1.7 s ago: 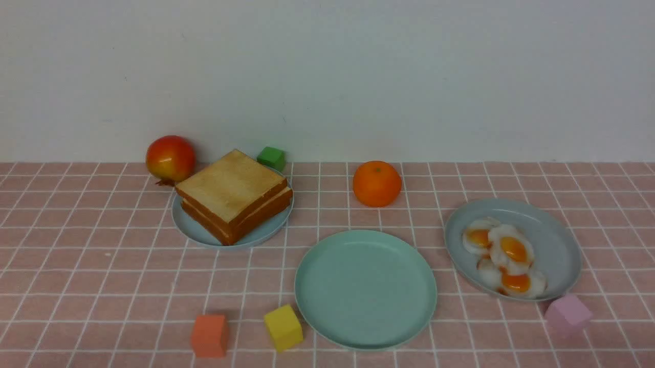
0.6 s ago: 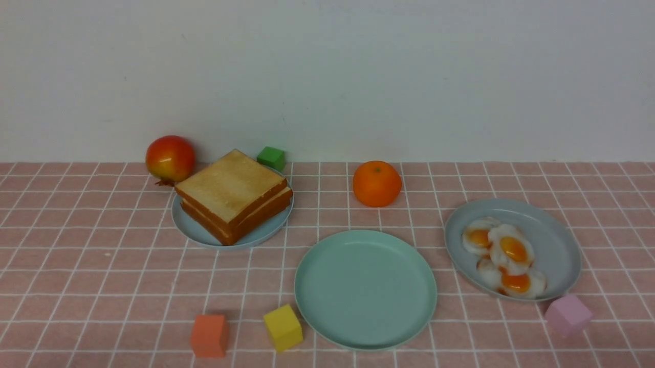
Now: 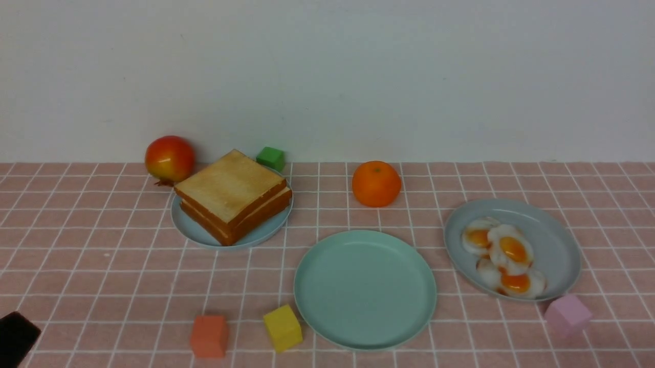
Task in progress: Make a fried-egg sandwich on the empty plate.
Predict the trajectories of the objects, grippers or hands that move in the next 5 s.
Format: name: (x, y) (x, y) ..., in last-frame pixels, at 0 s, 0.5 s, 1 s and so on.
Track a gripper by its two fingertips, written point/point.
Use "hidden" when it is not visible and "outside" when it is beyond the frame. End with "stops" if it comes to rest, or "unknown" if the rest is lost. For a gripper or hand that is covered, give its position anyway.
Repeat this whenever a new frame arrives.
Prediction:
robot's left gripper: (14, 328)/(15, 325) (146, 292)/(147, 292) (246, 242)/(247, 242) (231, 255)/(232, 255) (241, 195)/(242, 195) (236, 187)/(259, 199) (236, 185)/(258, 196) (238, 193)/(259, 205) (240, 192)/(265, 203) (236, 196)/(257, 209) (245, 203)/(246, 203)

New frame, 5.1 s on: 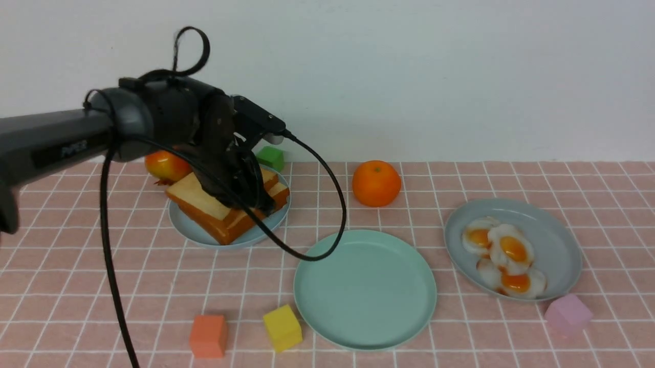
toast slice: (222, 188) (319, 217) (362, 286) (362, 289) stops
robot's left gripper: (242, 201)/(244, 201) (343, 231)/(344, 232) (381, 301)/(382, 302) (377, 299)/(383, 308) (365, 277)/(389, 304) (255, 202)/(256, 203) (127, 364)/(127, 365) (138, 355)/(139, 356) stops
robot's right gripper: outside outside outside outside outside (631, 317)/(641, 314) (521, 268)/(542, 259) (483, 268)/(516, 245) (482, 273)/(512, 250) (487, 271)/(509, 252) (502, 252)/(508, 246)

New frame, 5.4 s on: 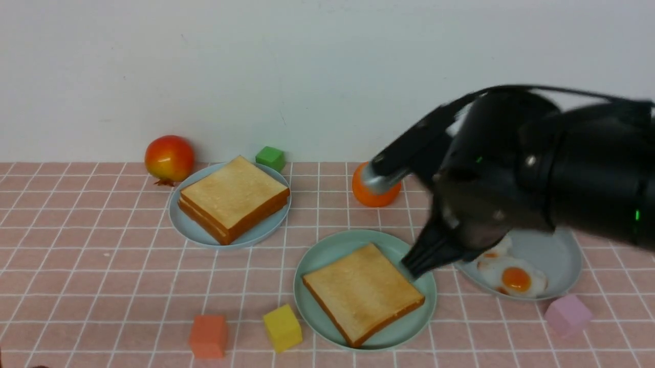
fried egg: (487, 231) hidden hidden hidden hidden hidden (355, 301) stops
robot's left gripper: outside outside outside outside outside outside outside (255, 229)/(256, 229) (242, 212)/(253, 217) (241, 196)/(264, 213) (246, 206)/(260, 218)
robot's right gripper: (450, 246)/(457, 239) (368, 306)/(374, 298) (359, 292)/(363, 283) (361, 295)/(365, 287) (350, 300)/(361, 279) (340, 314)/(369, 279) (447, 258)/(487, 232) outside (630, 271)/(630, 271) (623, 268)/(624, 267) (620, 275)/(621, 273)

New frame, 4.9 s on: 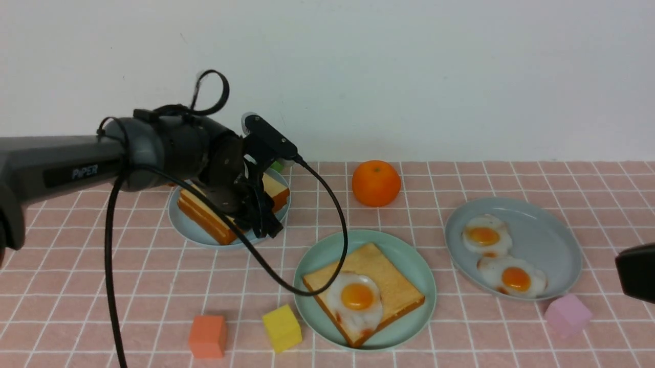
toast slice: (234, 195) (234, 194) (258, 158) (372, 278) (366, 289) (367, 292) stops
robot's left gripper: (245, 205)/(263, 219) (251, 209)/(255, 212) (281, 167)/(285, 170) (390, 294)/(393, 298) (382, 305)/(385, 309) (388, 310)/(392, 315) (384, 306)/(402, 329) (398, 210)/(399, 211) (199, 285)/(200, 286) (146, 342)/(147, 343) (149, 348)/(149, 349)
robot's right gripper: (621, 273)/(622, 271) (616, 285)/(618, 283) outside outside outside outside outside outside outside outside outside

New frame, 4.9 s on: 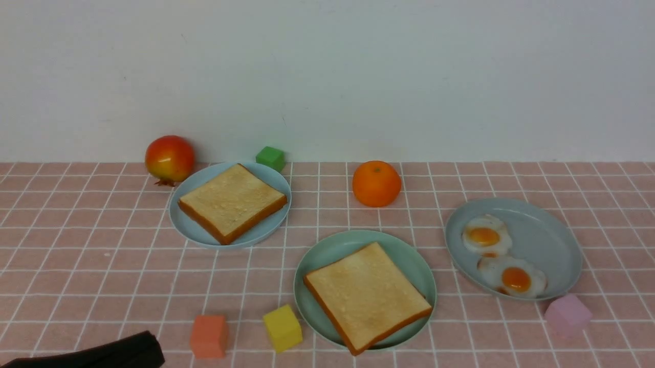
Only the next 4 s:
robot's left gripper: (148, 348)/(149, 349) (149, 348)/(149, 349) (149, 349)/(150, 350) (151, 354)/(152, 355) (151, 354)/(152, 355) (81, 323)/(82, 323) outside stops

